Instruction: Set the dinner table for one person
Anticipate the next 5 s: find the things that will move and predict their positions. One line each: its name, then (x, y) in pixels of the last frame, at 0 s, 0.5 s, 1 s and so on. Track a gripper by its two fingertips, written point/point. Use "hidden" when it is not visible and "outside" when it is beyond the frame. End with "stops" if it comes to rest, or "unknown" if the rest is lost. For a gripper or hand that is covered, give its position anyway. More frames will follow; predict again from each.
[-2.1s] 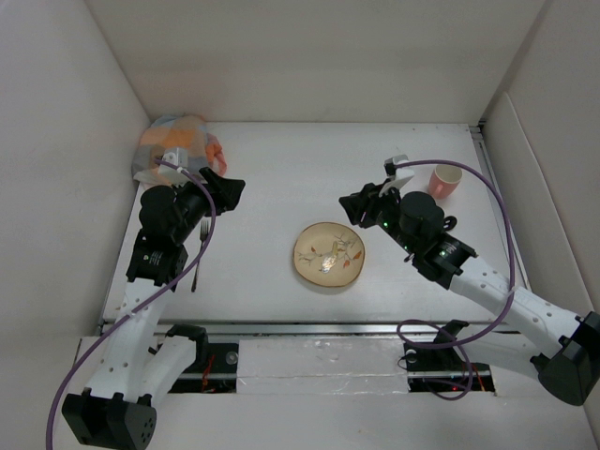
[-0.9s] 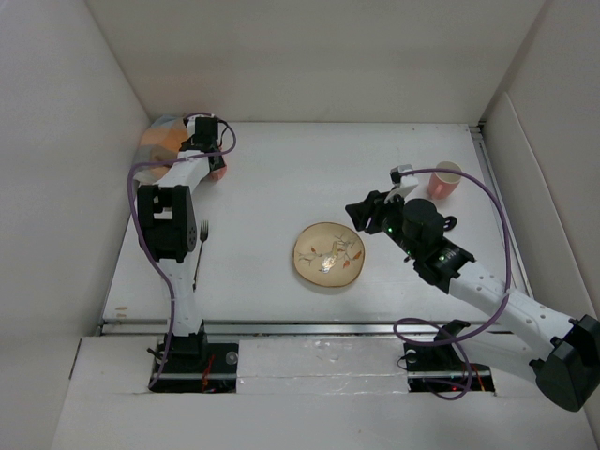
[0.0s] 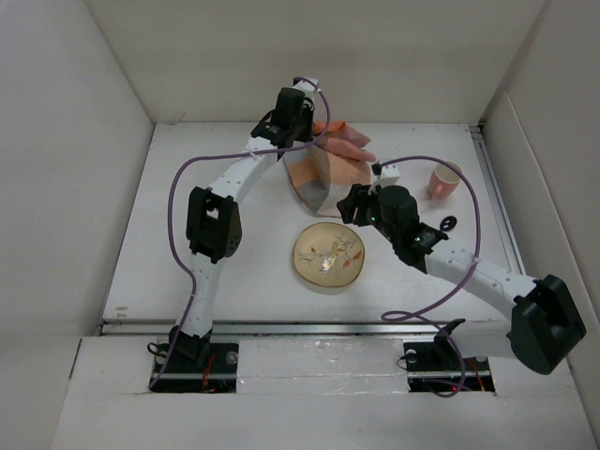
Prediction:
checkered cloth placemat: (327, 167) (321, 172) (320, 175) (322, 175) (325, 174) (326, 173) (318, 172) (308, 176) (303, 184) stops
robot's left gripper: (307, 129)/(310, 129) (303, 90)/(306, 91) (338, 129)/(340, 131) (300, 133)/(330, 144) (265, 178)/(283, 173) (282, 203)/(289, 200) (278, 142)/(280, 141) (242, 125)/(257, 117) (262, 166)/(276, 161) (263, 228)/(277, 221) (272, 246)/(287, 240)
robot's right gripper: (338, 202)/(354, 201) (336, 182)/(348, 182) (333, 182)/(347, 182) (342, 187)/(350, 188) (346, 199)/(359, 201) (334, 194)/(337, 194) (319, 173)/(319, 173) (277, 224)/(279, 224) (317, 187)/(318, 187) (375, 212)/(388, 218) (368, 208)/(379, 217)

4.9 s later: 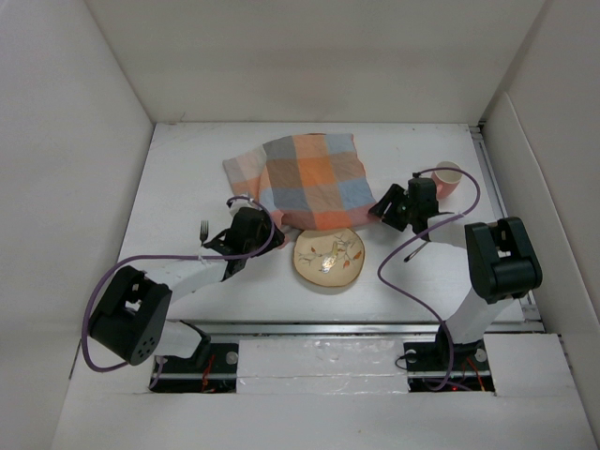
checkered cloth placemat: (303, 184) (303, 183) (306, 181) (315, 183) (310, 192) (310, 192) (310, 193) (296, 148) (320, 128) (313, 123) (302, 88)
robot's left gripper: (268, 241)/(283, 235) (263, 251)/(285, 246) (256, 224)/(258, 223) (228, 225)/(250, 216) (249, 256)/(263, 240) (260, 258)/(268, 243) (264, 240)/(265, 238) (228, 123)/(230, 121) (203, 53)/(207, 51) (232, 81)/(234, 80) (217, 58)/(219, 57)
robot's right gripper: (370, 211)/(382, 219) (369, 208)/(373, 212) (382, 195)/(382, 195) (389, 212)/(389, 212) (390, 208)/(390, 208) (390, 208)/(390, 208) (390, 208)/(390, 208) (386, 131)/(386, 131) (431, 58)/(431, 58) (377, 87)/(377, 87) (391, 61)/(391, 61)

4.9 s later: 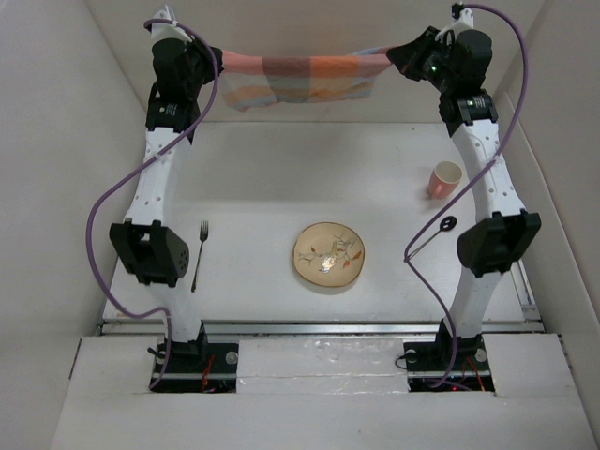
checkered cloth placemat: (301, 78) (305, 150) (310, 172) (310, 172) (305, 176) (305, 176) (305, 176) (305, 176) (304, 175) (300, 175) (298, 175)
robot's left gripper: (216, 49)/(218, 47) (245, 186)/(247, 185) (234, 186)/(241, 181) (267, 193)/(278, 188) (249, 210)/(260, 204) (246, 204)/(259, 196) (223, 215)/(231, 207) (227, 214)/(235, 204) (236, 205)/(238, 204) (225, 176)/(250, 164) (215, 218)/(222, 212)
robot's right gripper: (390, 52)/(390, 52) (376, 183)/(376, 183) (381, 185)/(388, 188) (377, 188)/(377, 188) (372, 209)/(375, 211) (377, 204)/(385, 208) (375, 210)/(375, 211) (375, 208)/(375, 208) (376, 207)/(376, 207) stops

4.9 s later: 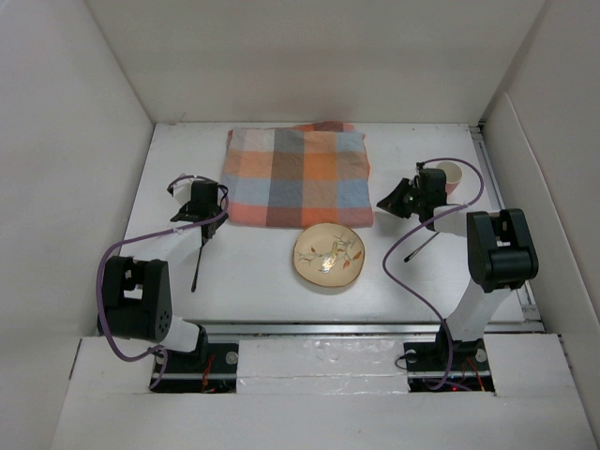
checkered cloth placemat: (298, 175) (300, 175) (307, 175) (312, 177) stops
beige patterned plate: (328, 254) (328, 254) (328, 254) (328, 254) (328, 254) (326, 253) (312, 245) (303, 198) (301, 178) stops
robot's left gripper: (211, 221)/(218, 215) (229, 215)/(232, 212) (235, 211)/(237, 210) (237, 217)/(242, 213) (256, 194)/(259, 193) (264, 188)/(271, 188) (246, 195)/(255, 196) (244, 195)/(253, 195) (244, 195)/(253, 195) (235, 194)/(247, 193) (197, 202)/(203, 200)
robot's right gripper: (378, 204)/(378, 204) (368, 210)/(372, 213) (380, 201)/(380, 201) (389, 212)/(390, 213) (384, 207)/(384, 207) (349, 252)/(357, 254) (344, 250)/(344, 250) (324, 161)/(324, 161) (325, 171)/(325, 171) (323, 164)/(333, 170) (355, 170)/(355, 170)

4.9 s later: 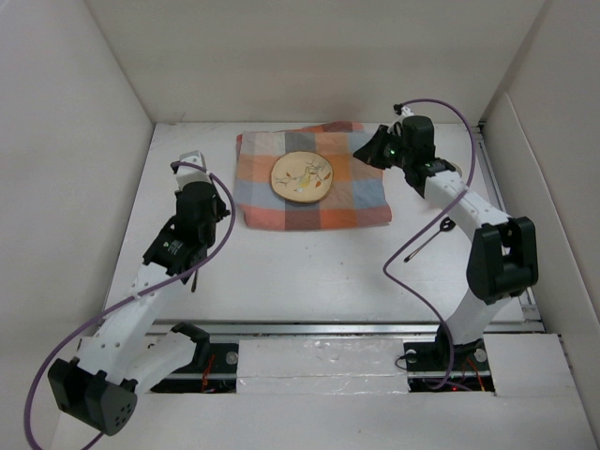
dark metal fork: (200, 255) (200, 255) (202, 253) (215, 227) (245, 173) (254, 170) (258, 177) stops
robot's left gripper: (209, 196)/(215, 194) (197, 247)/(211, 242) (201, 245)/(205, 244) (204, 230)/(207, 229) (242, 137)/(245, 136) (254, 159)/(256, 159) (258, 167)/(261, 167) (252, 171)/(268, 169) (243, 147)/(250, 145) (242, 215)/(248, 216) (244, 229)/(250, 232)
robot's right gripper: (352, 153)/(352, 153) (363, 188)/(364, 188) (371, 186)/(372, 186) (375, 185)/(376, 185) (375, 186)/(376, 186) (366, 194)/(368, 194) (365, 193)/(366, 194) (364, 193)/(371, 195) (396, 229)/(396, 229) (425, 238)/(429, 241) (427, 234)/(431, 238)

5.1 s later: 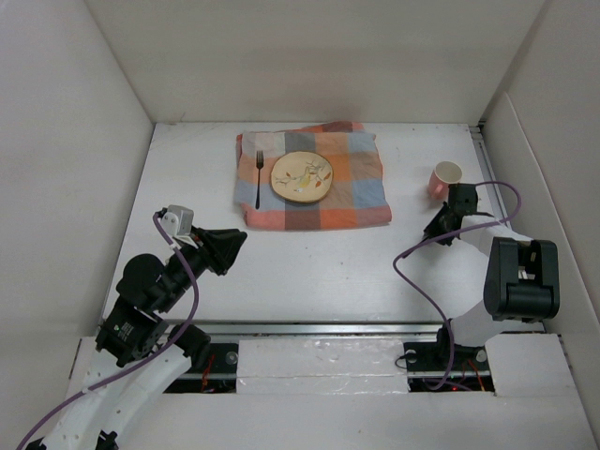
dark metal spoon: (428, 234) (425, 230) (345, 166) (343, 172) (342, 176) stops
pink mug: (444, 180) (444, 180) (444, 180) (444, 180) (444, 180) (444, 180) (444, 180) (444, 180) (444, 179) (404, 142) (367, 131)
robot's right gripper: (428, 234)/(432, 237) (427, 233)/(427, 233) (346, 164)/(346, 164) (343, 174)/(343, 174) (342, 174)/(342, 174) (340, 176)/(343, 176) (354, 170)/(354, 170) (436, 150)/(449, 155) (435, 170)/(435, 170) (400, 132)/(400, 132) (358, 123)/(358, 123)

